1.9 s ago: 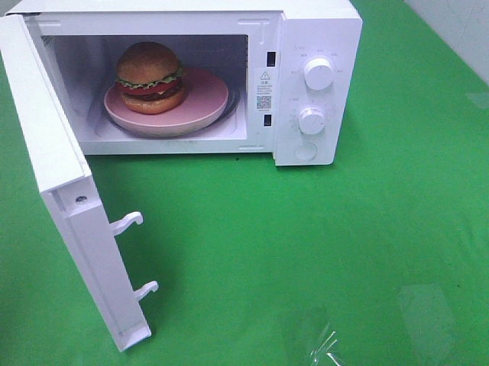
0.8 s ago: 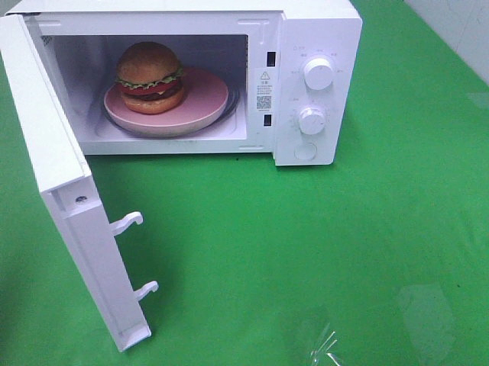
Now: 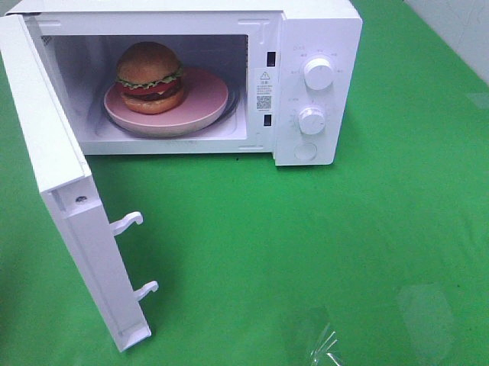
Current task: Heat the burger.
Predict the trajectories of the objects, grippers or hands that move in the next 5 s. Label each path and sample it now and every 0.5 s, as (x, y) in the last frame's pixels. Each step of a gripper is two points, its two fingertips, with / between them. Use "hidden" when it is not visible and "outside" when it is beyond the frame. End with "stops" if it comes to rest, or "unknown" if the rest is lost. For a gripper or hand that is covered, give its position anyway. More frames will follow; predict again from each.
white microwave door: (67, 171) (67, 171) (67, 171) (67, 171) (95, 159) (120, 144) (136, 130) (148, 114) (153, 103) (154, 101) (154, 99)
left gripper: outside outside outside (6, 124)/(8, 133) (43, 119)/(45, 128) (61, 119)/(63, 128) (102, 109)/(105, 118) (143, 95)/(146, 103) (160, 86)/(162, 94) (163, 80)/(165, 88) (175, 79)/(177, 87)

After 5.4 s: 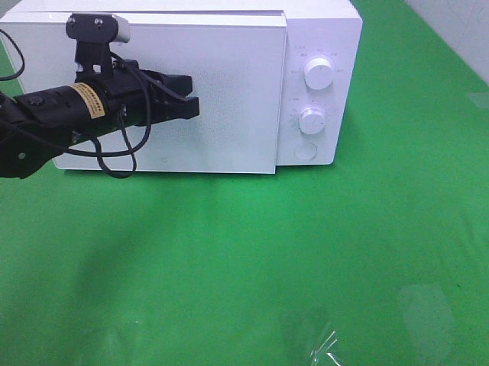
left gripper: (189, 81)/(190, 88) (206, 72)/(208, 80) (205, 74)/(207, 82) (161, 63)/(172, 91) (98, 64)/(113, 96) (63, 87)/(78, 118) (67, 119)/(82, 149) outside outside outside outside

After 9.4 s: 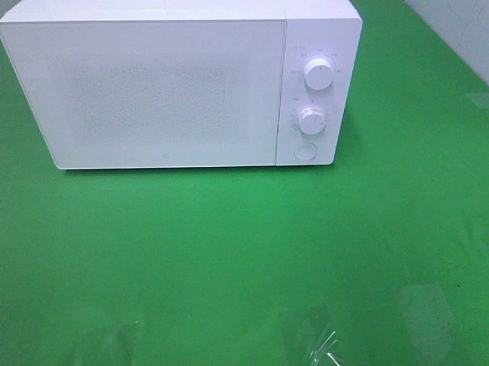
right gripper: outside outside outside outside (423, 98)/(483, 105) (395, 112)/(457, 119) (354, 121)/(416, 126) (330, 125)/(389, 128) (316, 129)/(374, 130) (303, 132)/(358, 132) (295, 128)/(348, 128)

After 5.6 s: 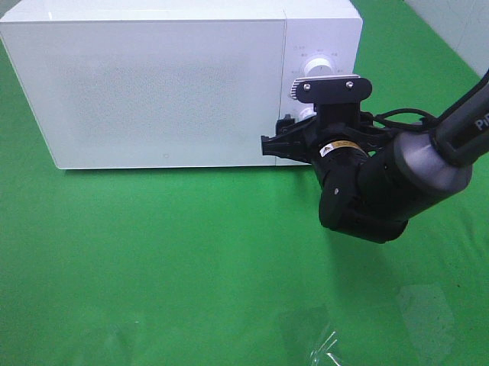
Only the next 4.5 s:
right gripper: (287, 121)/(337, 121) (287, 124)/(333, 123) (293, 123)/(329, 122) (296, 122)/(325, 121) (299, 116)/(324, 127) (304, 110)/(319, 133) (311, 108)/(312, 135) (314, 107)/(309, 135) (314, 107)/(309, 136) (310, 99)/(309, 142)

